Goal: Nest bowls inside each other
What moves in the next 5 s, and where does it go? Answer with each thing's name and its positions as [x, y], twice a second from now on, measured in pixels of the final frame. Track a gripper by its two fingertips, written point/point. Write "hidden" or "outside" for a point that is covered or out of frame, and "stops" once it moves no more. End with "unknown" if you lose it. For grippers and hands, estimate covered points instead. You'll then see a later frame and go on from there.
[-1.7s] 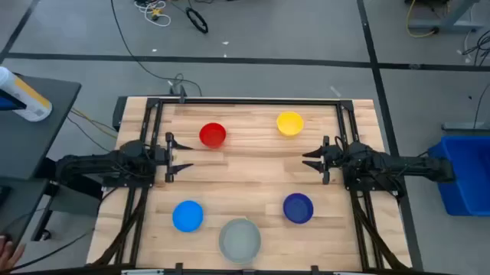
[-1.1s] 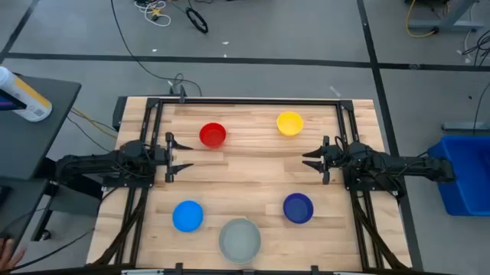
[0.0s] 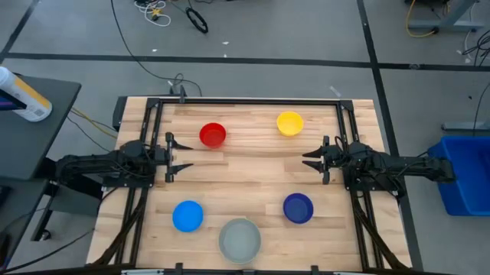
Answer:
dark blue bowl: [298, 209] [298, 209] [298, 209] [298, 209] [298, 209] [298, 209] [296, 208] [286, 206] [263, 213] [253, 225] [244, 238]
robot's right gripper: [302, 162]/[302, 156] [302, 162]/[302, 156] [302, 158]/[303, 152] [302, 158]/[303, 153] [299, 189]/[298, 184] [300, 197]/[301, 192] [300, 197]/[300, 194] [285, 192]/[285, 192] [257, 201]/[257, 201] [240, 222]/[240, 222] [239, 228]/[239, 227]

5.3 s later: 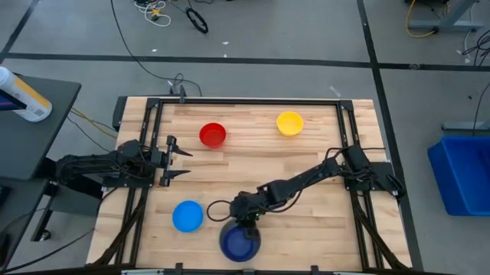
yellow bowl: [289, 123] [289, 123] [289, 123] [289, 123] [289, 123] [282, 131] [275, 139] [259, 184] [243, 220] [240, 235] [241, 234]
robot's right gripper: [237, 228]/[236, 222] [231, 199]/[231, 189] [263, 155]/[265, 147] [286, 139]/[289, 132] [285, 136]/[289, 130] [284, 140]/[285, 137] [273, 151]/[273, 151] [256, 200]/[256, 199] [243, 239]/[243, 239] [240, 253]/[240, 253] [242, 251]/[242, 251]

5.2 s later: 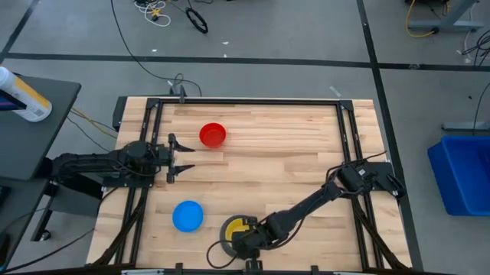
red bowl: [213, 135] [213, 135] [213, 135] [213, 135] [213, 135] [213, 135] [213, 135] [213, 135] [213, 135] [215, 143] [228, 180]
robot's left gripper: [195, 152]/[195, 166] [195, 152]/[195, 166] [195, 152]/[195, 166] [195, 151]/[195, 166] [195, 149]/[195, 163] [195, 155]/[194, 170] [196, 146]/[198, 157] [214, 136]/[217, 146] [215, 145]/[217, 151] [224, 152]/[224, 152] [231, 194]/[231, 194]
robot's right gripper: [242, 252]/[242, 246] [241, 251]/[240, 238] [226, 209]/[226, 208] [219, 179]/[219, 168] [237, 185]/[237, 176] [268, 166]/[268, 158] [290, 164]/[290, 156] [292, 168]/[293, 161] [294, 173]/[295, 166] stops

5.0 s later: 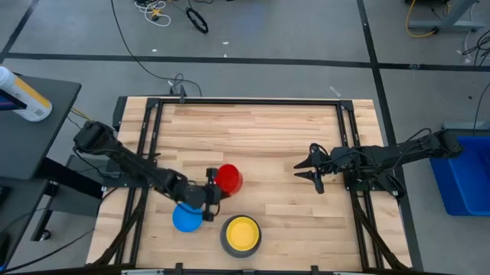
red bowl: [228, 180] [230, 196] [230, 207] [236, 225] [242, 230] [243, 235] [243, 238] [246, 235] [249, 232] stops
robot's left gripper: [231, 194]/[231, 194] [231, 211]/[231, 211] [228, 224]/[228, 224] [231, 240]/[231, 240] [237, 244]/[237, 245] [238, 247]/[237, 248] [240, 241]/[233, 253] [243, 228]/[235, 244] [245, 227]/[238, 242] [229, 215]/[224, 230] [208, 203]/[206, 218]
robot's right gripper: [294, 174]/[294, 168] [299, 180]/[298, 173] [312, 169]/[312, 162] stops

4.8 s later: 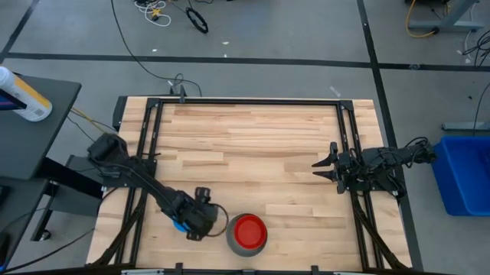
light blue bowl: [188, 216] [188, 217] [188, 218] [200, 216] [215, 215] [230, 222] [240, 228] [244, 229] [243, 232] stops
robot's left gripper: [212, 208]/[209, 223] [198, 201]/[196, 215] [195, 202]/[195, 211] [205, 204]/[205, 204] [214, 195]/[214, 195] [235, 202]/[235, 202] [248, 210]/[248, 210] [251, 213]/[251, 213] [249, 219]/[249, 219] [251, 215]/[249, 220] [252, 198]/[245, 213]

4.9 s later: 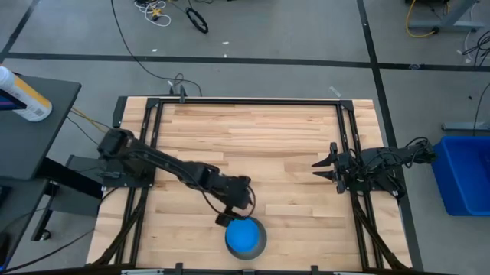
robot's left gripper: [253, 205]/[246, 219] [241, 174]/[236, 188] [207, 170]/[201, 186] [193, 179]/[187, 191] [190, 166]/[187, 178] [191, 165]/[188, 177] [191, 167]/[188, 178] stops
robot's right gripper: [312, 173]/[311, 166] [312, 170]/[311, 163] [312, 169]/[312, 163] [313, 170]/[312, 164] [313, 172]/[312, 165] [320, 173]/[318, 166] [316, 179]/[313, 172] [311, 179]/[309, 172] [304, 156]/[305, 149] [305, 162]/[305, 155] [307, 174]/[306, 166]

